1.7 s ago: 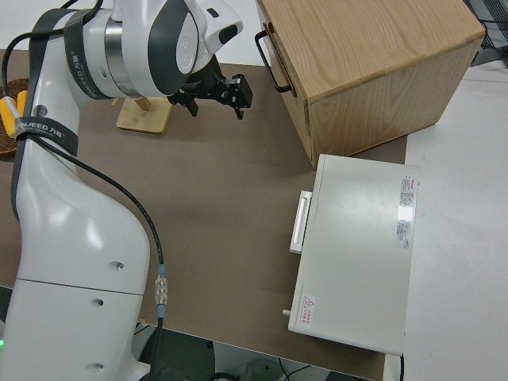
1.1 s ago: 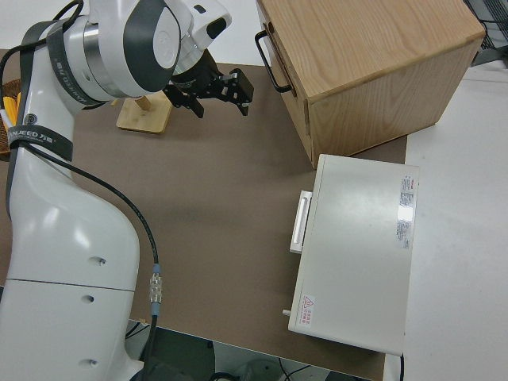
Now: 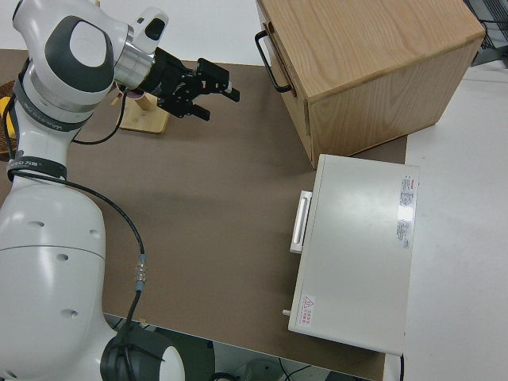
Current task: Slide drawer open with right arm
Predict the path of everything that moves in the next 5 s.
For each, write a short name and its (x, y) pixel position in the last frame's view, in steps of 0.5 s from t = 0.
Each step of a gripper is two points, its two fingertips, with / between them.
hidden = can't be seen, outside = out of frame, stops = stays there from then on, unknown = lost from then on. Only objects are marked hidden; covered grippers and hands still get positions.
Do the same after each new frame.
wooden drawer with black handle: (337, 45) (337, 45) (337, 45) (337, 45) (337, 45) (336, 45) (335, 46) (334, 46) (317, 53) (295, 61) (275, 69)
robot's right gripper: (239, 99)/(211, 117) (245, 90)/(229, 114) (249, 61)/(244, 92) (252, 43)/(255, 74) (264, 43)/(266, 70) (265, 45)/(267, 69) (270, 42)/(273, 60) (270, 49)/(271, 54) (263, 51)/(264, 56) (229, 65)/(230, 69) (208, 73)/(210, 77)

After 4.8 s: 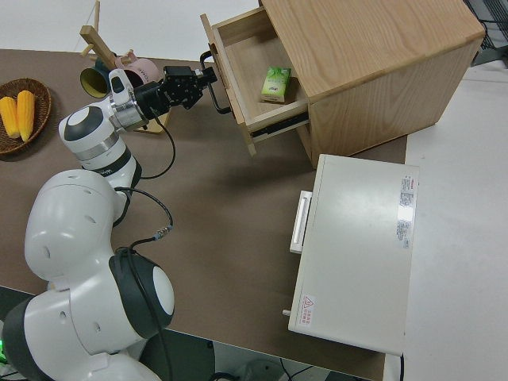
wooden drawer with black handle: (282, 66) (264, 73) (245, 80) (232, 85) stops
small green tissue pack: (275, 84) (257, 91) (239, 98) (226, 104) stops
robot's right gripper: (215, 70)/(217, 75) (194, 77)/(197, 82) (172, 86)/(174, 91) (160, 92)/(162, 97) (159, 92)/(162, 97) (151, 84)/(162, 102) (144, 84)/(158, 107) (143, 90)/(145, 110) (147, 98)/(132, 110) (167, 100)/(136, 100) (208, 96)/(166, 91)

